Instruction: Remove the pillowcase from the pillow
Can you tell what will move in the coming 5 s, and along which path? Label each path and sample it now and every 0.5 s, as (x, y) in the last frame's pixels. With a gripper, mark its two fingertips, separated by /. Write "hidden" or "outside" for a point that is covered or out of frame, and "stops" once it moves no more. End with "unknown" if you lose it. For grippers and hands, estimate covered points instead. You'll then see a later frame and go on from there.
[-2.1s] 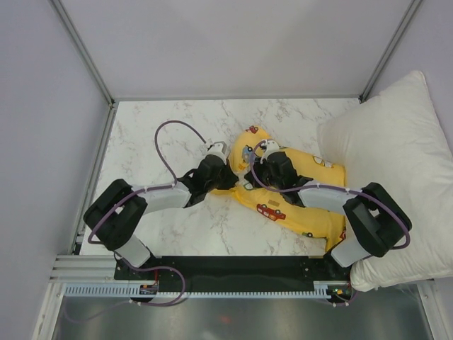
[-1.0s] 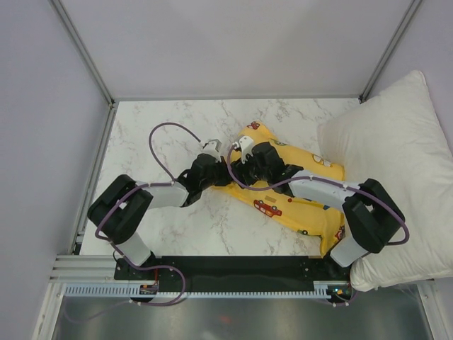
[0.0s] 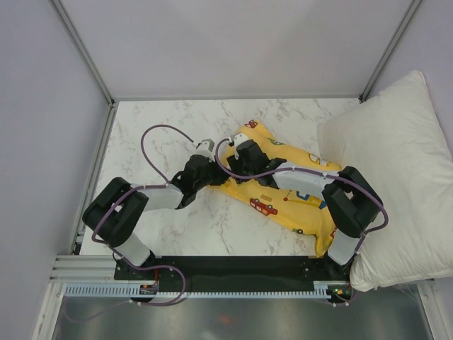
robot's left gripper: (232, 173)/(232, 173) (231, 175)/(231, 175) (227, 175)/(227, 175) (224, 174)/(224, 174) (208, 185)/(208, 185) (233, 172)/(242, 172) (234, 177)/(245, 176) (237, 175)/(249, 175) (242, 175)/(242, 175) (237, 178)/(237, 178) (236, 176)/(236, 176)
robot's right gripper: (236, 175)/(245, 169) (237, 173)/(238, 173) (240, 172)/(240, 172) (243, 170)/(243, 170) (256, 163)/(256, 163) (252, 171)/(252, 171) stops

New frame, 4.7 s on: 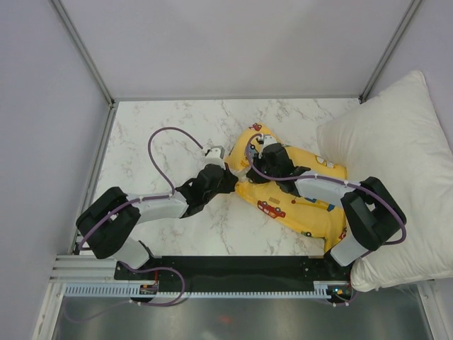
pillow in yellow car-print pillowcase: (293, 186) (296, 185) (288, 181) (282, 180) (286, 183) (288, 185) (288, 186) (286, 186) (283, 185) (282, 186) (282, 190)
robot's left gripper: (236, 178)/(236, 178) (237, 175)/(237, 175) (236, 168)/(236, 168) (231, 166)/(231, 166) (233, 174)/(233, 174) (233, 176)/(233, 176) (233, 177)/(233, 177) (230, 178)/(230, 178) (227, 176)/(227, 176) (223, 174)/(223, 174) (223, 173)/(223, 173)
robot's right gripper: (251, 174)/(251, 174) (253, 173)/(253, 173) (265, 174)/(265, 174) (260, 170)/(261, 170) (225, 159)/(236, 153) (237, 175)/(250, 169) (233, 177)/(247, 170) (231, 179)/(244, 169) (233, 173)/(233, 173) stops

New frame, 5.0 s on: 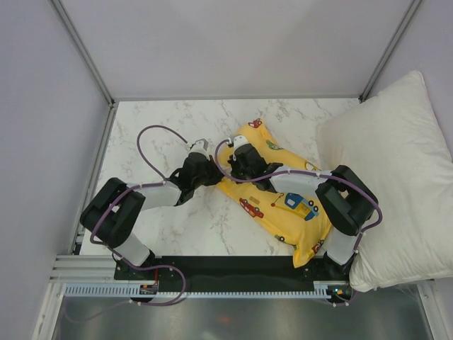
pillow in yellow car-print pillowcase: (282, 190) (286, 194) (291, 198) (290, 198) (288, 199) (287, 200) (285, 200) (283, 200) (283, 199) (286, 199) (287, 200)
robot's left gripper: (223, 173)/(223, 173) (231, 173)/(231, 173) (235, 179)/(235, 179) (236, 181)/(236, 181) (234, 189)/(234, 189) (233, 191)/(233, 191) (232, 192)/(232, 192) (229, 193)/(229, 193) (230, 189)/(230, 189) (227, 184)/(227, 184) (229, 182)/(229, 182)
robot's right gripper: (236, 174)/(236, 174) (243, 175)/(243, 175) (247, 181)/(247, 181) (249, 184)/(249, 184) (230, 176)/(243, 169) (235, 190)/(249, 183) (232, 191)/(246, 184) (237, 189)/(238, 189) (240, 187)/(240, 187) (241, 188)/(241, 188) (245, 188)/(245, 188)

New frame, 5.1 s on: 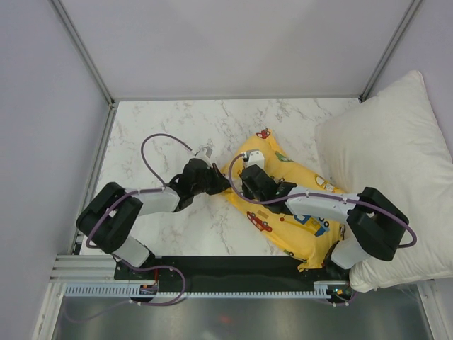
robot's left gripper: (230, 183)/(230, 183) (230, 179)/(230, 179) (231, 182)/(231, 182) (233, 199)/(233, 199) (233, 201)/(233, 201) (228, 202)/(228, 202) (229, 198)/(229, 198) (227, 193)/(227, 193) (222, 191)/(222, 191) (219, 188)/(219, 188) (220, 187)/(220, 187)
robot's right gripper: (245, 188)/(245, 188) (252, 185)/(252, 185) (235, 179)/(250, 171) (231, 192)/(246, 183) (233, 199)/(248, 189) (231, 194)/(237, 188) (238, 189)/(238, 189) (238, 192)/(238, 192) (236, 196)/(236, 196) (238, 199)/(238, 199) (240, 199)/(240, 199)

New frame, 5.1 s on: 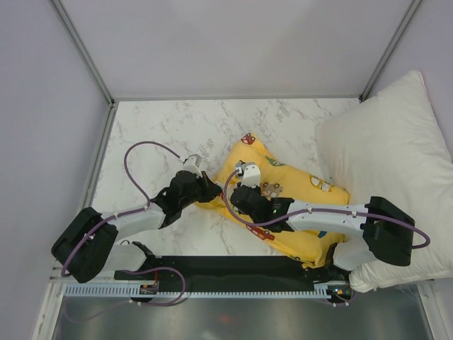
pillow in yellow car-print pillowcase: (285, 203) (287, 201) (287, 201) (287, 202) (287, 203) (286, 201) (292, 200) (295, 197) stops
robot's left gripper: (220, 187)/(220, 187) (226, 184)/(226, 184) (231, 189)/(231, 189) (230, 189)/(230, 189) (229, 189)/(229, 189) (228, 190)/(228, 190) (236, 188)/(236, 188) (238, 190)/(238, 190) (226, 194)/(226, 194) (216, 168)/(228, 169) (229, 180)/(246, 184)
robot's right gripper: (240, 198)/(240, 198) (241, 192)/(241, 192) (234, 195)/(241, 190) (222, 184)/(238, 171) (230, 193)/(245, 182) (235, 185)/(237, 184) (249, 183)/(249, 183) (258, 177)/(258, 177) (256, 176)/(256, 176) (253, 177)/(253, 177) (252, 179)/(252, 179)

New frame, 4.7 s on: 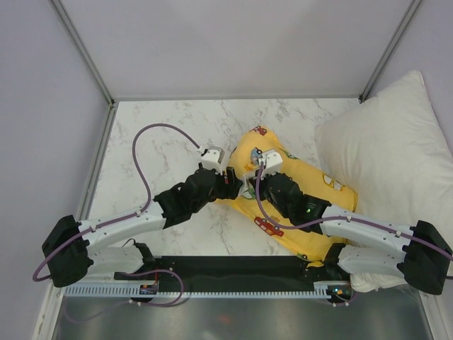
robot's left gripper: (225, 177)/(242, 181) (227, 175)/(244, 179) (233, 172)/(251, 176) (234, 177)/(251, 182) (236, 184)/(246, 187) (241, 184)/(241, 184) (237, 185)/(237, 185) (240, 185)/(240, 185) (239, 187)/(240, 187) (237, 190)/(237, 190) (231, 193)/(231, 193)
robot's right gripper: (252, 178)/(252, 178) (253, 179)/(253, 179) (253, 180)/(253, 180) (253, 183)/(253, 183) (253, 184)/(253, 184) (255, 184)/(255, 184) (254, 186)/(254, 186) (252, 186)/(252, 186) (251, 187)/(251, 187) (248, 188)/(248, 188) (213, 169)/(228, 155)

